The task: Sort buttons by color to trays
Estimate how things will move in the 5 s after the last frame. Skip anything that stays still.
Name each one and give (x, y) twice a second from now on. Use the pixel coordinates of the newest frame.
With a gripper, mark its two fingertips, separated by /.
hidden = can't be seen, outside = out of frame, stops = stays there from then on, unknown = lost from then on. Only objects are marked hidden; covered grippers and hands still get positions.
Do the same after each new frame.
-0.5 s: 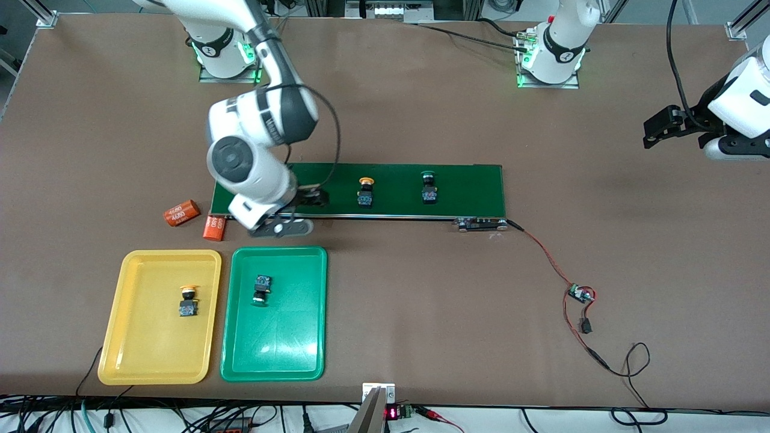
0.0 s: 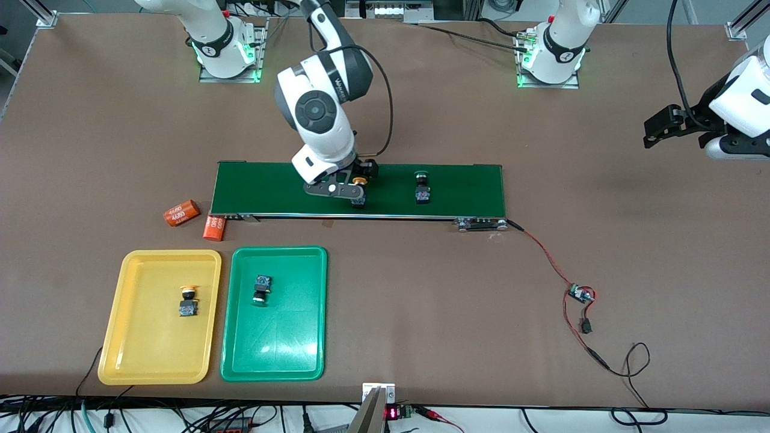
yellow-capped push button: (359, 192) (352, 192) (346, 192) (328, 210) (230, 244) (174, 269) (153, 285) (162, 287) stops
green-capped push button: (422, 188) (416, 188) (409, 188) (403, 188) (396, 188) (388, 188) (382, 188) (375, 187) (368, 186) (361, 186) (354, 186)
robot's right gripper: (331, 175)/(365, 178) (333, 185)/(365, 190) (327, 198)/(348, 202) (319, 211)/(333, 214) (217, 253)/(232, 256) (158, 272)/(174, 274) (136, 295)/(153, 297) (149, 293)/(172, 295) (150, 264)/(186, 267) (231, 227)/(266, 232) (297, 197)/(332, 203)

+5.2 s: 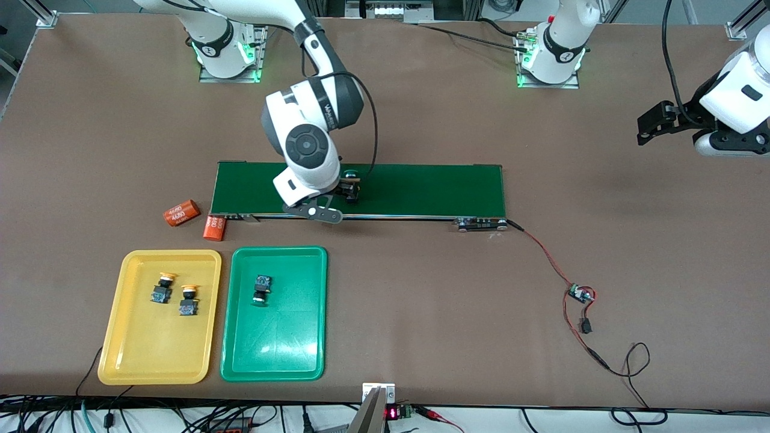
green-capped push button: (351, 186) hidden hidden hidden (268, 266) (278, 287) (282, 293) stops
robot's right gripper: (310, 187)/(343, 195) (321, 184)/(353, 191) (321, 198)/(338, 203) (320, 212)/(334, 216) (258, 272)/(273, 277) (262, 300)/(276, 303) (266, 305)/(283, 308) (250, 297)/(284, 306) (221, 281)/(260, 288) (174, 275)/(217, 280) (71, 259)/(115, 265)

